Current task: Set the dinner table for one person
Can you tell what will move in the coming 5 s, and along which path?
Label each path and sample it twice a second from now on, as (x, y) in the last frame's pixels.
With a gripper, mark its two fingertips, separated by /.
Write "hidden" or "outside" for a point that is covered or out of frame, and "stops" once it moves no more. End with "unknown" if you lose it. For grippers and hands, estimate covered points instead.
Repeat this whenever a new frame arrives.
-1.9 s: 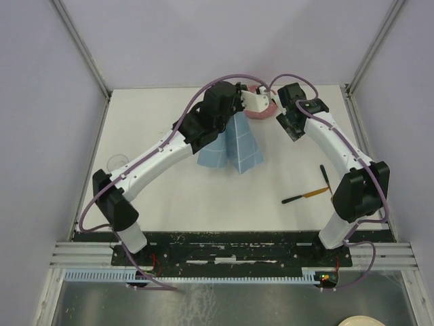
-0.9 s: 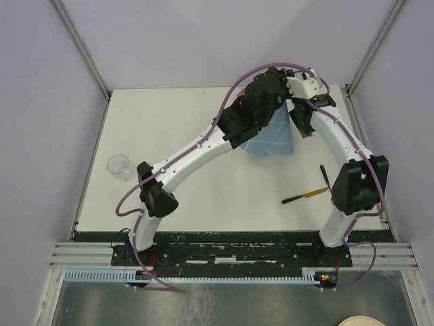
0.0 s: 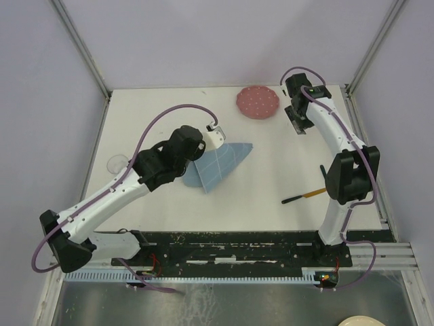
blue checked cloth: (212, 163) (220, 150) (221, 140) (239, 133) (249, 140) (217, 155) (204, 158) (200, 157) (216, 141) (223, 136) (227, 140)
robot's left gripper: (182, 139)/(182, 139) (206, 114)/(206, 114) (210, 95)/(210, 95) (264, 76)/(264, 76) (298, 82)/(298, 82) (204, 108)/(204, 108) (180, 147)/(180, 147) (192, 136)/(192, 136) (212, 102)/(212, 102) (219, 85)/(219, 85) (221, 90)/(221, 90)
robot's right gripper: (306, 132)/(319, 125) (295, 138)/(309, 131) (279, 138)/(295, 130) (297, 136)/(314, 130) (315, 138)/(332, 133) (309, 137)/(326, 134) (305, 139)/(321, 136) (293, 141)/(308, 138) (282, 142)/(298, 138) (276, 139)/(292, 135) (277, 140)/(292, 135)

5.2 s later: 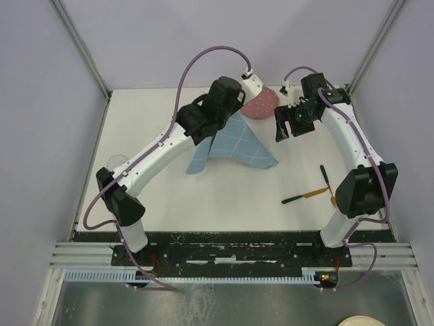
blue checked cloth: (229, 143) (244, 174) (245, 176) (241, 170) stops
robot's left gripper: (225, 100)/(225, 100) (247, 170)/(247, 170) (238, 155)/(246, 174) (205, 157)/(216, 178) (181, 161)/(194, 180) (165, 163)/(181, 175) (163, 157)/(179, 164) (163, 157)/(177, 162) (161, 164)/(175, 167) (162, 166)/(174, 167) (168, 163)/(168, 163)
robot's right gripper: (277, 140)/(293, 135) (281, 141)/(297, 136) (282, 142)/(298, 136) (282, 144)/(299, 139) (282, 145)/(299, 139) (283, 147)/(299, 142) (285, 148)/(302, 142) (287, 148)/(304, 141) (288, 148)/(305, 141) (289, 148)/(305, 141) (291, 152)/(308, 145)

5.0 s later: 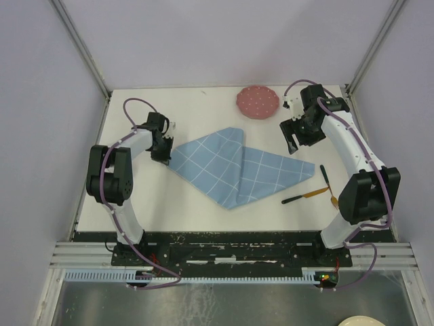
blue checked cloth: (240, 168) (219, 162) (204, 156) (179, 144) (166, 128) (183, 132) (200, 147) (214, 163) (228, 180) (235, 187) (235, 187)
robot's left gripper: (168, 163)/(168, 163) (149, 136)/(149, 136) (142, 129)/(142, 129) (128, 98)/(128, 98) (118, 71)/(118, 71) (175, 84)/(175, 84) (215, 121)/(215, 121) (226, 173)/(226, 173) (224, 189)/(227, 195) (214, 175)/(223, 188) (186, 177)/(199, 189)

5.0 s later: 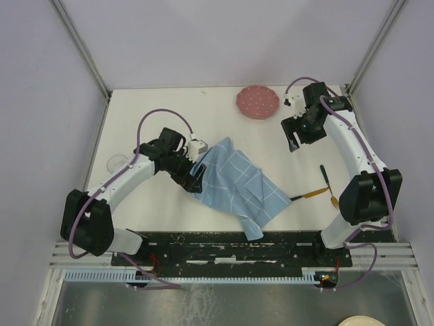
blue checked cloth: (235, 187) (235, 187) (235, 187) (235, 187) (235, 187) (235, 187) (235, 187) (235, 187) (235, 187) (223, 177) (200, 155)
robot's left gripper: (188, 179)/(201, 191) (178, 158)/(192, 167) (181, 153)/(193, 161) (192, 157)/(203, 165) (192, 155)/(203, 163) (188, 154)/(198, 161) (190, 155)/(199, 162) (197, 159)/(202, 163) (196, 159)/(200, 162) (196, 161)/(196, 161) (183, 108)/(183, 108)

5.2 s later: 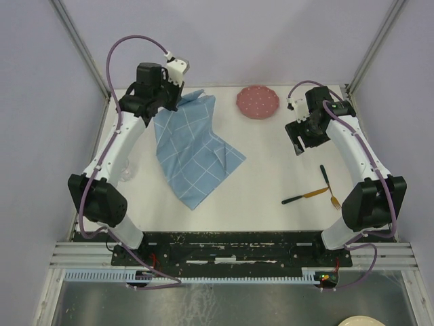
blue checked cloth: (193, 148) (192, 156) (189, 161) (185, 163) (180, 165) (178, 167) stops
robot's left gripper: (181, 99)/(181, 99) (179, 113)/(179, 113) (153, 117)/(153, 117) (132, 127)/(132, 127) (115, 126)/(115, 126) (104, 128)/(111, 126) (93, 128)/(109, 124) (97, 124)/(113, 121) (91, 127)/(109, 125) (94, 142)/(112, 141) (94, 149)/(111, 148)
robot's right gripper: (298, 153)/(315, 145) (298, 153)/(314, 145) (298, 153)/(314, 145) (298, 153)/(314, 145) (297, 153)/(314, 146) (297, 153)/(313, 146) (293, 156)/(308, 148) (263, 160)/(274, 149) (219, 170)/(219, 170) (208, 180)/(208, 180) (202, 187)/(202, 187)

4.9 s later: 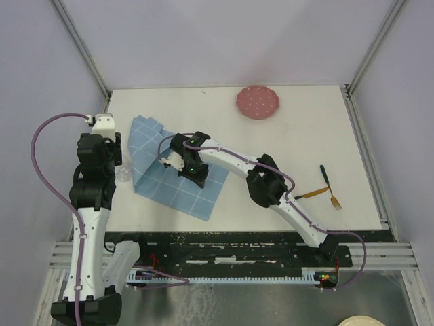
blue checked cloth: (178, 169) (179, 170) (179, 170) (179, 170) (179, 170) (179, 170) (179, 170) (181, 168) (192, 164) (213, 166) (226, 168)
robot's left gripper: (94, 149)/(111, 148) (98, 147)/(114, 147) (101, 143)/(117, 143) (100, 143)/(116, 143) (96, 143)/(113, 143) (93, 143)/(110, 143) (92, 142)/(109, 142) (91, 142)/(109, 142) (95, 141)/(112, 141) (98, 135)/(115, 136) (99, 133)/(116, 134)
robot's right gripper: (202, 187)/(202, 187) (212, 190)/(212, 190) (243, 190)/(243, 190) (222, 202)/(223, 191) (216, 210)/(216, 197) (205, 221)/(205, 208) (203, 224)/(203, 213) (210, 216)/(210, 216) (236, 202)/(236, 202) (276, 193)/(276, 193) (288, 195)/(288, 195)

